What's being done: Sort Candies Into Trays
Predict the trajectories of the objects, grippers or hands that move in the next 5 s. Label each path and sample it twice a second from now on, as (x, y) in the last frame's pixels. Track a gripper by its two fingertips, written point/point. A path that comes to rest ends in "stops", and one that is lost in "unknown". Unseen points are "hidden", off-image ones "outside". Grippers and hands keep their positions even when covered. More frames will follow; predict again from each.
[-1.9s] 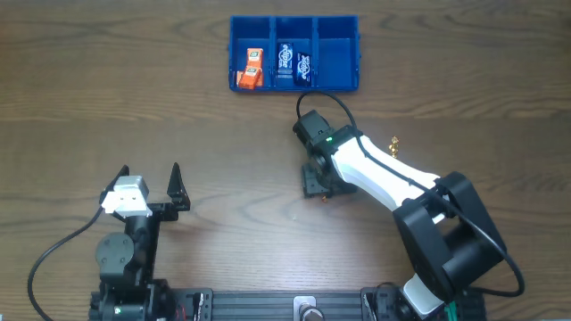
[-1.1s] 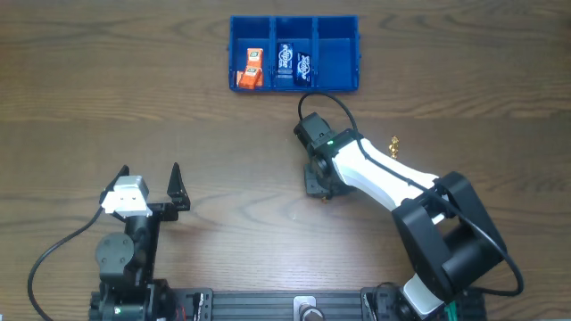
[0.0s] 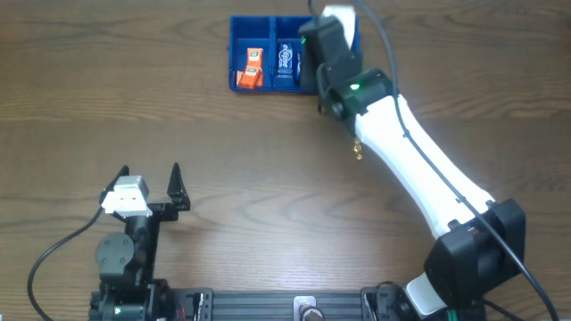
gold wrapped candy: (358, 149) (358, 149) (358, 149) (358, 149) hidden hidden hidden hidden (355, 10) hidden hidden
right gripper: (319, 41)/(327, 41) (339, 45)/(347, 45) (342, 76)/(355, 76) (345, 110)/(363, 110) (347, 147)/(366, 147) (350, 149)/(367, 149) (352, 149)/(365, 149) (354, 150)/(362, 150) (352, 15)/(360, 15) (335, 37)/(344, 37) (342, 70)/(358, 70)

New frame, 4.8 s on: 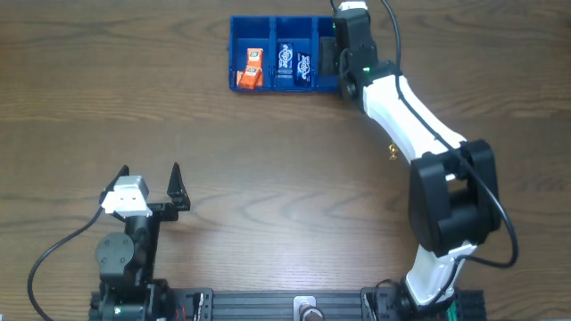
right gripper: (327, 48)/(343, 48) (364, 103)/(381, 103) (379, 136)/(398, 136) (383, 144)/(402, 144) (385, 146)/(404, 146) (385, 147)/(403, 147) (388, 148)/(400, 148) (390, 148)/(398, 148) (390, 148)/(398, 148) (375, 117)/(383, 117) (356, 64)/(364, 64)

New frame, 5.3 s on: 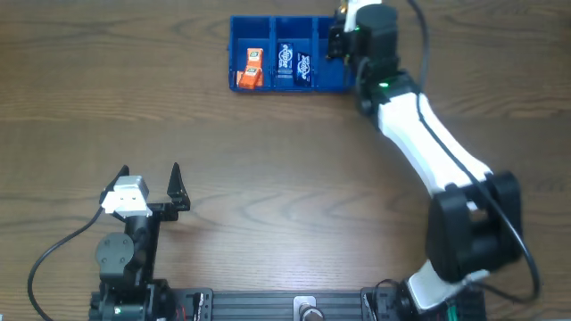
gold wrapped candy: (343, 9) hidden hidden hidden (336, 58) stops
right gripper: (340, 13)/(348, 13) (333, 51)/(341, 51) (359, 83)/(383, 85) (385, 115)/(425, 119) (411, 147)/(467, 152) (404, 154)/(458, 157) (395, 159)/(448, 160) stops

